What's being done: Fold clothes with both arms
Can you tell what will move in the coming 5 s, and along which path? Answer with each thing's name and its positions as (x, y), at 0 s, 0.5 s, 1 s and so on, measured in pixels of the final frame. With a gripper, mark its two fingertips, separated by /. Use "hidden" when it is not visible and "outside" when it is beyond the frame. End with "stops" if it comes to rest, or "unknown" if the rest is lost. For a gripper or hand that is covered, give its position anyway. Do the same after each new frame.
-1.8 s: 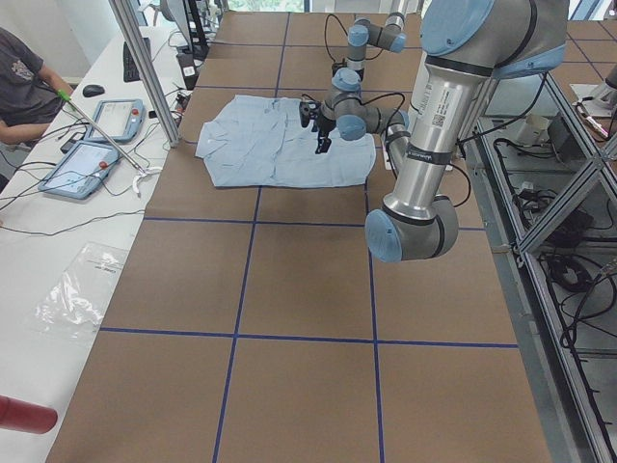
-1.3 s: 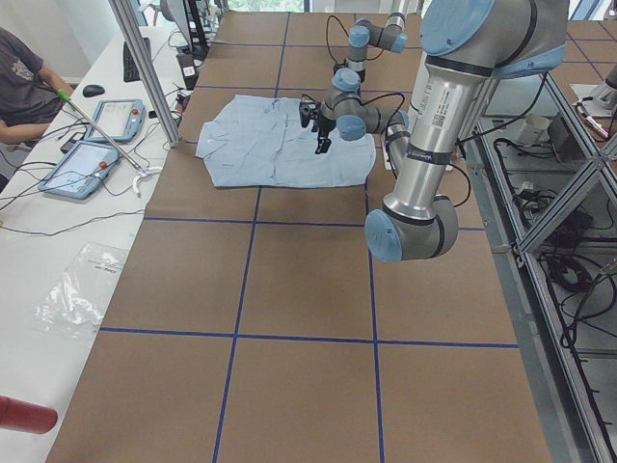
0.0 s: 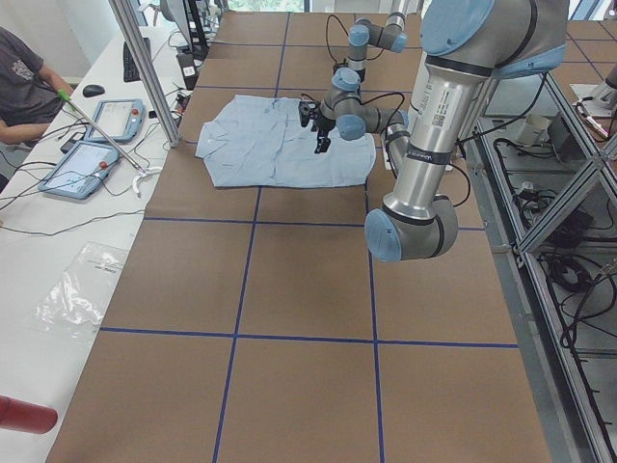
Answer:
robot's left gripper: (316, 153)/(313, 133) (316, 152)/(313, 132) (316, 152)/(313, 132) (316, 153)/(313, 133) (317, 153)/(313, 133) (316, 154)/(313, 134) (320, 158)/(316, 138) (343, 173)/(338, 154) (354, 183)/(349, 167) (356, 184)/(354, 175) (359, 186)/(357, 178)

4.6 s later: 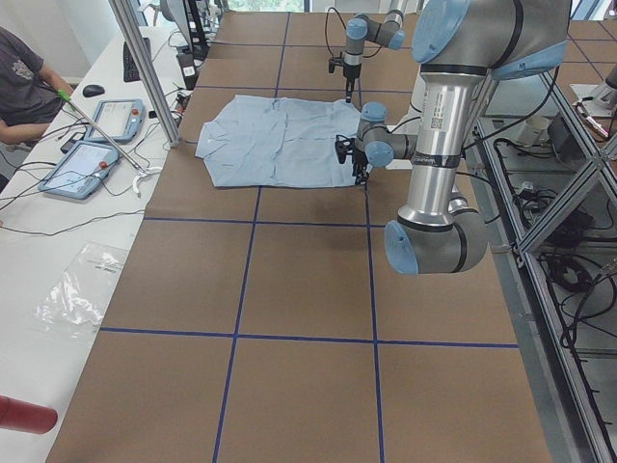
robot's right gripper: (349, 103)/(349, 103) (348, 103)/(348, 103) (347, 102)/(347, 102) (346, 101)/(346, 101) (346, 101)/(346, 101) (346, 101)/(346, 101) (346, 101)/(346, 101) (346, 101)/(346, 101) (345, 100)/(345, 100) (340, 98)/(340, 98) (335, 94)/(335, 94)

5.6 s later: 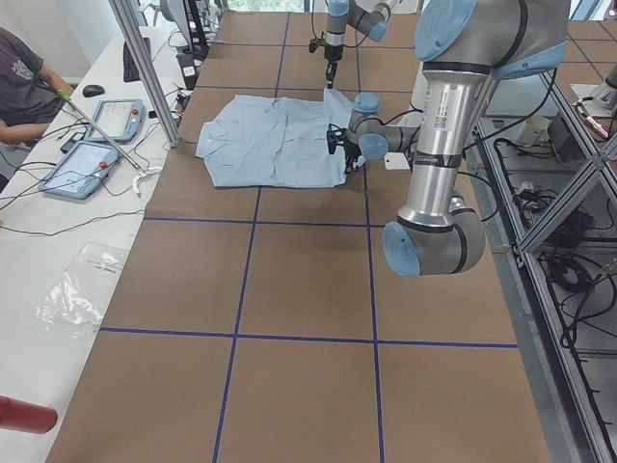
light blue shirt: (282, 141) (280, 140) (278, 139) (276, 138) (269, 138) (261, 137) (254, 137) (248, 137) stops
robot's left gripper: (347, 173)/(347, 173) (343, 173)/(343, 173) (338, 172)/(338, 172) (328, 168)/(328, 167) (317, 158)/(317, 158) (297, 149)/(297, 149) (264, 149)/(264, 149) (234, 158)/(234, 158) (224, 163)/(224, 163) (219, 166)/(219, 166) (215, 169)/(215, 168)
robot's right gripper: (330, 89)/(330, 89) (326, 85)/(326, 85) (323, 81)/(323, 81) (316, 78)/(316, 78) (302, 74)/(302, 74) (283, 65)/(283, 65) (264, 64)/(264, 64) (251, 68)/(251, 68) (245, 72)/(245, 72) (239, 76)/(239, 76) (235, 79)/(236, 79)

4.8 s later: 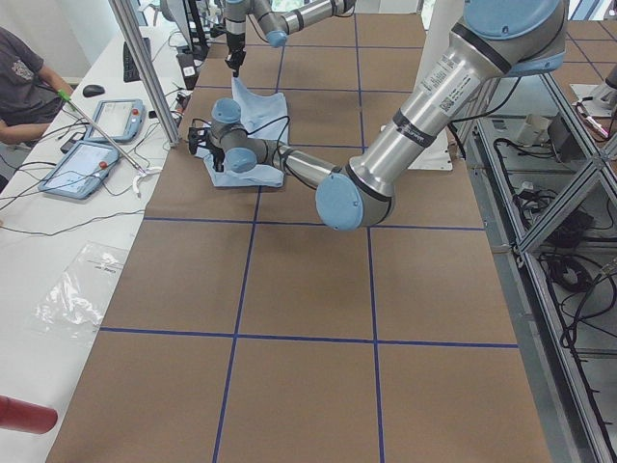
light blue shirt: (246, 138) (246, 140) (246, 142) (246, 142) (246, 142) (246, 142) (246, 142) (246, 142) (247, 140) (249, 138) (270, 127)
robot's left gripper: (217, 168)/(217, 168) (214, 169)/(214, 168) (214, 174)/(213, 159) (218, 175)/(216, 153) (218, 174)/(217, 152) (218, 174)/(217, 151) (218, 172)/(217, 150) stops
robot's right gripper: (237, 78)/(237, 78) (235, 81)/(235, 80) (234, 83)/(239, 77) (253, 86)/(258, 79) (268, 98)/(271, 90) (273, 102)/(275, 96) (275, 98)/(276, 98) (277, 98)/(277, 97) (278, 98)/(278, 98) (291, 91)/(291, 91) (309, 81)/(309, 81)

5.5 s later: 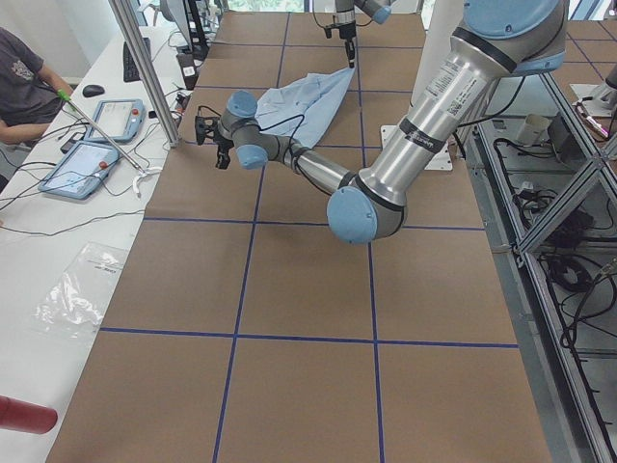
light blue shirt: (297, 113) (309, 111) (322, 108) (334, 106) stops
robot's left gripper: (218, 167)/(217, 144) (224, 166)/(222, 143) (239, 160)/(238, 138) (276, 149)/(273, 129) (302, 147)/(300, 130) (303, 148)/(301, 135) (306, 149)/(304, 137) (307, 149)/(305, 138) (307, 149)/(306, 140) (310, 149)/(309, 139) (314, 145)/(314, 143)
robot's right gripper: (351, 69)/(351, 69) (391, 71)/(391, 71) (385, 79)/(381, 78) (346, 68)/(343, 66) (329, 60)/(327, 59) stops

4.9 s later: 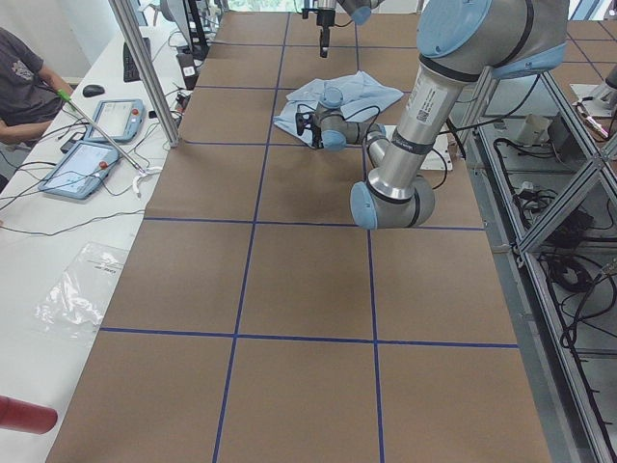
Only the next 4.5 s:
light blue shirt: (335, 106) (324, 115) (314, 124) (304, 131) (296, 134) (287, 137) stops
robot's left gripper: (314, 147)/(314, 141) (312, 142)/(312, 142) (278, 151)/(278, 151) (234, 157)/(234, 156) (222, 147)/(222, 146) (220, 150)/(222, 143) (220, 152)/(224, 133) (241, 168)/(246, 147) (264, 165)/(269, 143) (273, 167)/(277, 145)
robot's right gripper: (324, 59)/(323, 58) (323, 59)/(322, 58) (322, 58)/(321, 57) (320, 57)/(319, 56) (317, 57)/(316, 55) (314, 58)/(313, 56) (315, 63)/(313, 61) (320, 80)/(317, 76) (324, 107)/(321, 97) (328, 125)/(323, 112)

